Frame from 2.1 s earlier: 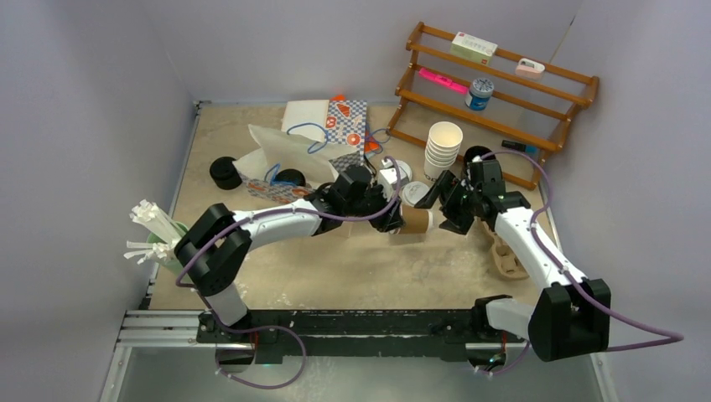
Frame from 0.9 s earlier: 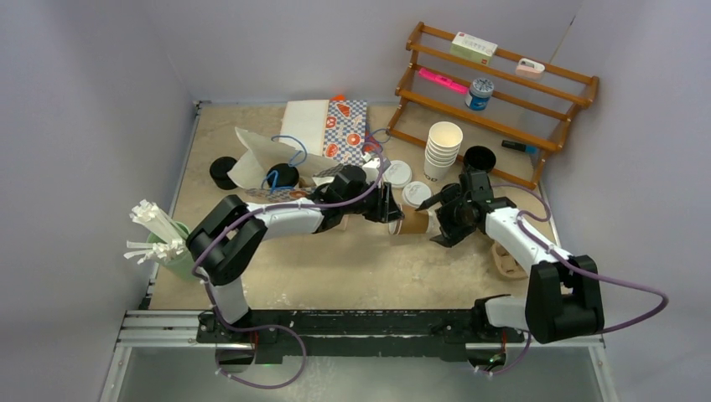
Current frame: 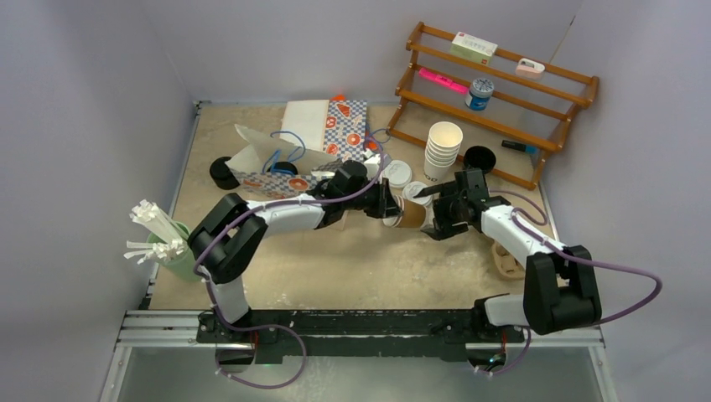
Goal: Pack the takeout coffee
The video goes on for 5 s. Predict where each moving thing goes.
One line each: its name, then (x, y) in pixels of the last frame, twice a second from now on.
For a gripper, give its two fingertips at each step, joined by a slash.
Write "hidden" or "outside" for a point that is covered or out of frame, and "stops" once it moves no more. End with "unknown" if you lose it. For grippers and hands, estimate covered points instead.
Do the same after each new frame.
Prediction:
brown paper cup: (405, 213) (414, 207) (415, 196) (387, 205) (379, 207) (376, 211) (380, 218) stops
brown paper cup: (414, 215) (422, 210) (423, 197) (422, 214) (417, 221) (417, 212) (418, 211) (418, 211) (418, 212) (413, 206) (462, 183)
robot's left gripper: (401, 212)/(402, 212) (411, 208)/(412, 209) (403, 202)/(405, 203) (388, 201)/(389, 202) (381, 200)/(382, 201) (381, 216)/(382, 217) (380, 211)/(391, 225) (361, 171)/(378, 188) (307, 159)/(334, 173) stops
robot's right gripper: (416, 198)/(422, 229) (412, 194)/(415, 225) (418, 181)/(429, 211) (416, 203)/(427, 229) (418, 209)/(426, 236) (426, 201)/(440, 228) (431, 191)/(452, 205) (410, 184)/(430, 189) (399, 195)/(419, 196) (424, 202)/(424, 202) (481, 183)/(481, 183)

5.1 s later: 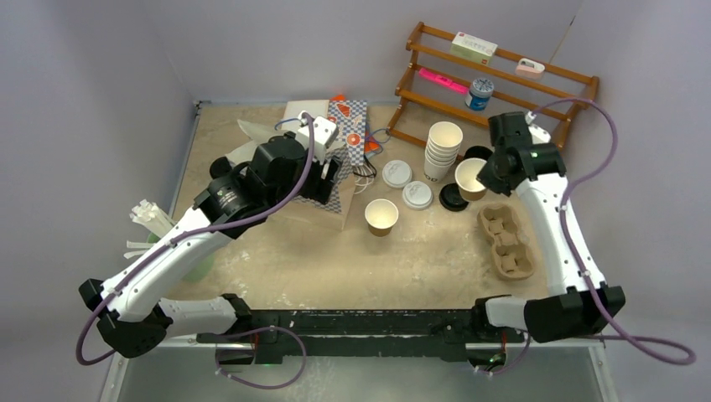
brown paper cup: (471, 179) (453, 214) (459, 214) stops
robot's left gripper: (310, 163)/(336, 178) (322, 165)/(346, 181) (321, 165)/(346, 181) (234, 137)/(275, 140) (167, 120)/(200, 98) (195, 183)/(212, 157) (203, 177)/(219, 151) (216, 183)/(232, 159) stops
robot's right gripper: (489, 185)/(489, 185) (467, 221)/(467, 221) (472, 218)/(475, 220) (476, 189)/(494, 205) (459, 169)/(481, 181) (447, 170)/(471, 180) (445, 170)/(469, 179) stops

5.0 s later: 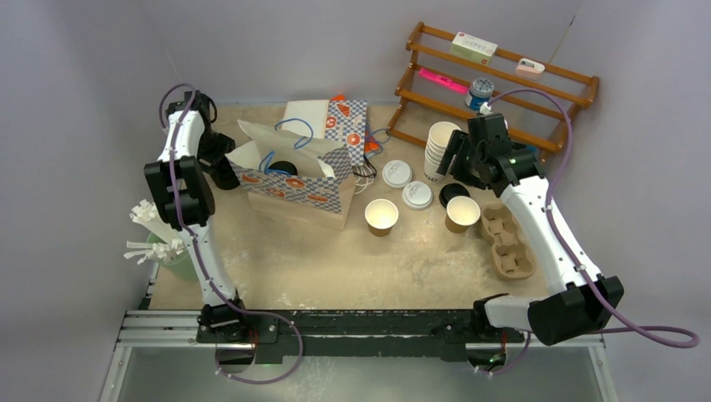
black cup lid: (224, 170) (218, 165) (213, 160) (201, 131) (295, 136) (390, 141) (424, 183) (422, 211) stops
black cup lid: (226, 173) (221, 168) (215, 162) (203, 133) (299, 138) (396, 142) (428, 185) (424, 214) (423, 219) (424, 221) (418, 228)
black cup lid: (228, 177) (223, 171) (217, 165) (205, 137) (304, 140) (403, 143) (432, 187) (427, 217) (427, 221) (426, 226) (425, 232)
robot's left gripper: (219, 179)/(231, 161) (209, 166)/(222, 146) (207, 166)/(221, 145) (188, 139)/(201, 114) (263, 51)/(279, 31) (392, 119)/(413, 118) (412, 184)/(433, 192) (407, 208)/(428, 216) (408, 213)/(428, 221) (412, 206)/(432, 214) (410, 211)/(430, 219)
robot's right gripper: (440, 169)/(464, 178) (440, 169)/(463, 177) (438, 169)/(461, 177) (435, 167)/(458, 175) (435, 166)/(457, 174) (452, 159)/(474, 167) (458, 190)/(480, 200) (453, 208)/(465, 218) (444, 212)/(453, 220) (443, 215)/(451, 223) (443, 218)/(452, 226)

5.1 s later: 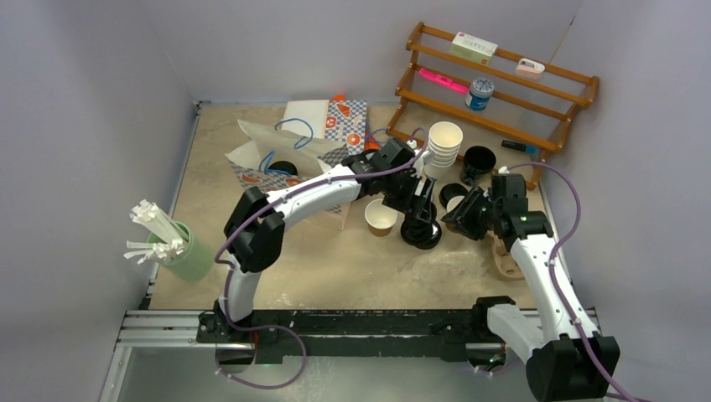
black cup lid: (420, 215) (408, 208) (379, 193) (380, 204) (380, 209) stops
black cup lid: (417, 229) (404, 237) stops
robot's left gripper: (410, 212)/(430, 220) (410, 205)/(431, 213) (369, 187)/(393, 199) (371, 197)/(393, 210) (371, 202)/(393, 216) (371, 206)/(393, 219) stops
robot's right gripper: (443, 218)/(452, 226) (445, 219)/(455, 227) (446, 214)/(456, 221) (445, 207)/(456, 214) (445, 208)/(455, 214) (445, 208)/(455, 214) (444, 207)/(454, 214) (444, 207)/(454, 214) (437, 206)/(448, 212) (430, 207)/(439, 213) (406, 211)/(412, 215)

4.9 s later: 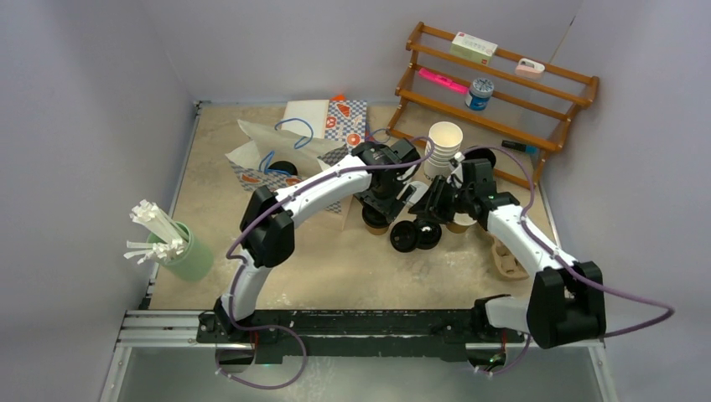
robot's right gripper: (409, 211)/(415, 215) (399, 210)/(403, 213) (395, 209)/(397, 211) (394, 210)/(396, 211) (394, 211)/(395, 212) (395, 212)/(396, 214) (395, 212)/(397, 213) (396, 202)/(399, 204) (392, 202)/(395, 204) (394, 207)/(397, 209) (392, 198)/(395, 200)

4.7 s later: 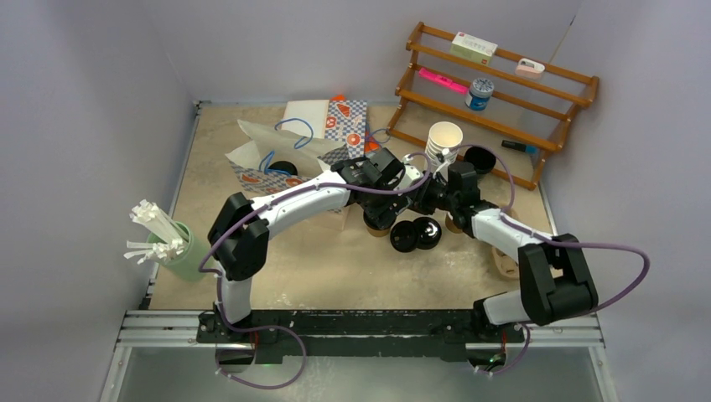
robot's left gripper: (372, 207)/(387, 226) (372, 207)/(387, 226) (372, 207)/(387, 226) (372, 206)/(387, 225) (372, 206)/(387, 225) (372, 206)/(386, 224) (371, 205)/(386, 224) (375, 201)/(390, 218) (371, 200)/(391, 221) (376, 194)/(398, 216) (365, 205)/(378, 214)
robot's right gripper: (394, 200)/(396, 202) (391, 200)/(394, 202) (391, 201)/(393, 202) (391, 203)/(392, 204) (390, 205)/(392, 206) (390, 206)/(391, 207) (395, 204)/(397, 205) (405, 201)/(411, 204) (405, 208)/(416, 213) (402, 209)/(416, 215) (401, 196)/(423, 200)

